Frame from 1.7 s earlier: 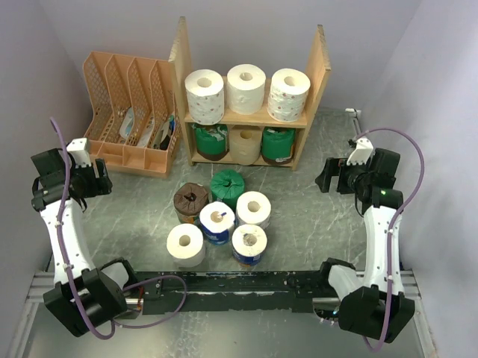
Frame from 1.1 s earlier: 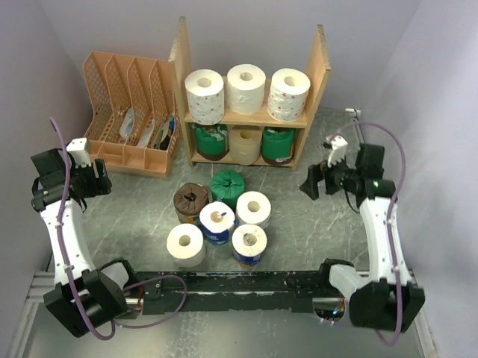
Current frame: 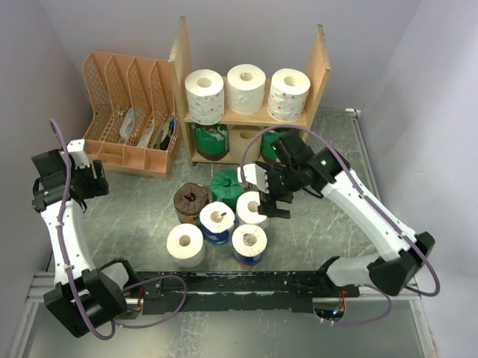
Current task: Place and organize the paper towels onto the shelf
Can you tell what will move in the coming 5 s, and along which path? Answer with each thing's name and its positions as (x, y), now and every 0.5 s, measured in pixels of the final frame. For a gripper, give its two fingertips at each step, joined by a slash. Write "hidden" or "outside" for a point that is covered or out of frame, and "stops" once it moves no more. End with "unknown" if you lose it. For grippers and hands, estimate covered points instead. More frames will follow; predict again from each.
floral-print paper roll: (253, 212) (253, 212) (253, 212) (253, 212) (253, 212) (253, 212) (253, 212) (253, 212) (253, 212) (252, 202) (254, 181)
robot's right gripper: (268, 217)/(265, 186) (281, 225)/(267, 199) (266, 226)/(251, 201) (265, 231)/(251, 208) (262, 231)/(251, 210) (260, 227)/(253, 214) (261, 226)/(253, 213) (262, 226)/(254, 213) (263, 226)/(255, 214) (260, 222)/(256, 215) (255, 187)/(252, 179)

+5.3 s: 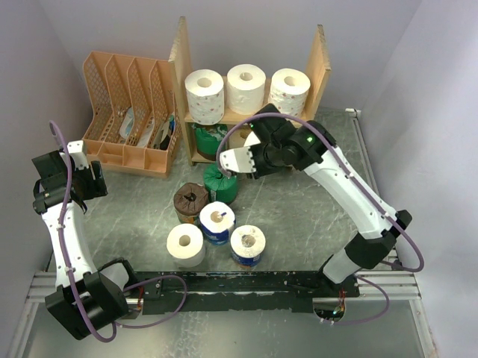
floral-print paper roll: (261, 152) (271, 131) (279, 119) (283, 116) (281, 110) (281, 106) (279, 94) (279, 90) (284, 94) (287, 97) (289, 97)
floral-print paper roll: (288, 95) (289, 95) (290, 94) (292, 91) (292, 86) (291, 83) (291, 71) stops
robot's right gripper: (267, 165)/(264, 156) (276, 139)/(276, 129) (277, 136)/(280, 126) (295, 128)/(299, 119) (292, 120)/(295, 111) (289, 116)/(292, 107) (286, 98)/(289, 89) (286, 94)/(288, 85) (293, 102)/(295, 93) (294, 106)/(296, 97) (294, 106)/(295, 96)

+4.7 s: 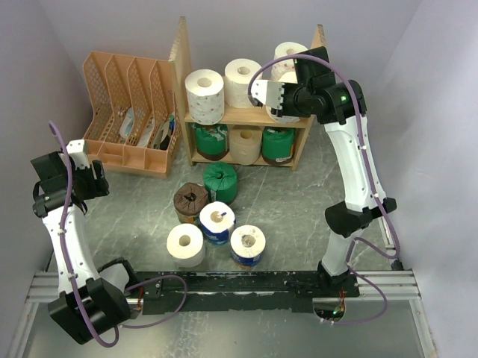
robot's left gripper: (87, 187)/(109, 184) (87, 187)/(109, 184) (87, 187)/(109, 184) (86, 188)/(108, 184) (83, 190)/(105, 185) (83, 191)/(106, 186) (83, 191)/(106, 186) (83, 191)/(106, 186) (80, 192)/(103, 187) stops
robot's right gripper: (294, 106)/(295, 97) (293, 104)/(295, 88) (281, 106)/(287, 73) (245, 157)/(249, 120) (246, 199)/(249, 166) (239, 188)/(250, 158) (230, 232)/(226, 201) (213, 236)/(205, 204) (203, 265)/(188, 235) (198, 271)/(182, 245) (195, 267)/(181, 242)

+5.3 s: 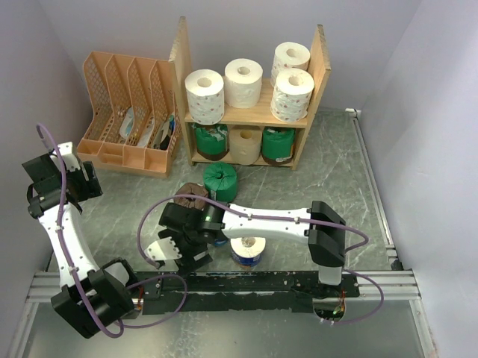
plain white paper roll: (186, 245) (186, 245) (187, 241) (189, 229) (204, 193) (222, 149) (239, 121) (249, 110) (248, 107) (245, 107) (245, 103)
robot's right gripper: (195, 264)/(182, 240) (193, 258)/(185, 245) (191, 255)/(187, 247) (194, 242)/(190, 233) (177, 193)/(173, 182) (215, 147)/(214, 136) (239, 133)/(240, 122) (255, 119)/(257, 109) (250, 119)/(252, 109) (242, 120)/(245, 110) (241, 113)/(245, 103)

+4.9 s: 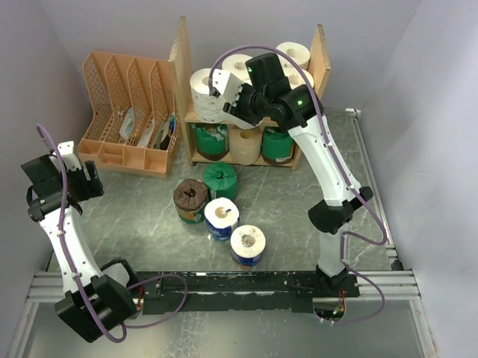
plain white paper roll: (245, 104) (248, 99) (251, 94) (254, 90) stops
plain white paper roll: (240, 78) (240, 75) (241, 72) (241, 69) stops
floral-print paper roll: (210, 95) (210, 95) (210, 95) (210, 95) (210, 95) (210, 95) (212, 90) (215, 84) (214, 80) (212, 80) (211, 77)
robot's right gripper: (241, 114)/(245, 104) (242, 108)/(246, 99) (245, 102)/(249, 92) (245, 98)/(251, 86) (247, 91)/(255, 73) (232, 121)/(243, 85) (210, 150)/(215, 116) (196, 120)/(211, 91) (199, 111)/(217, 85) (189, 114)/(207, 88) (185, 109)/(204, 84)

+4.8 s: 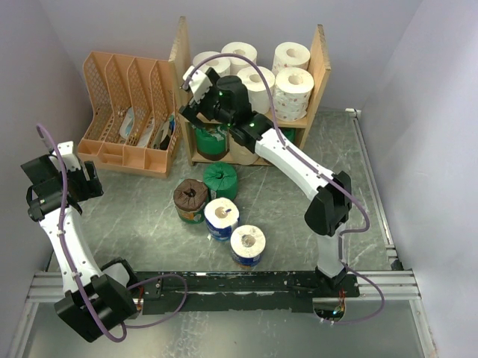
robot's right gripper: (187, 110)/(206, 85) (182, 113)/(198, 86) (235, 176)/(233, 140) (268, 186)/(273, 155) (242, 213)/(238, 184) (244, 241)/(234, 213) (262, 258)/(252, 231) (259, 262)/(248, 235) (257, 261)/(247, 236) (255, 262)/(248, 244) (254, 261)/(248, 247)

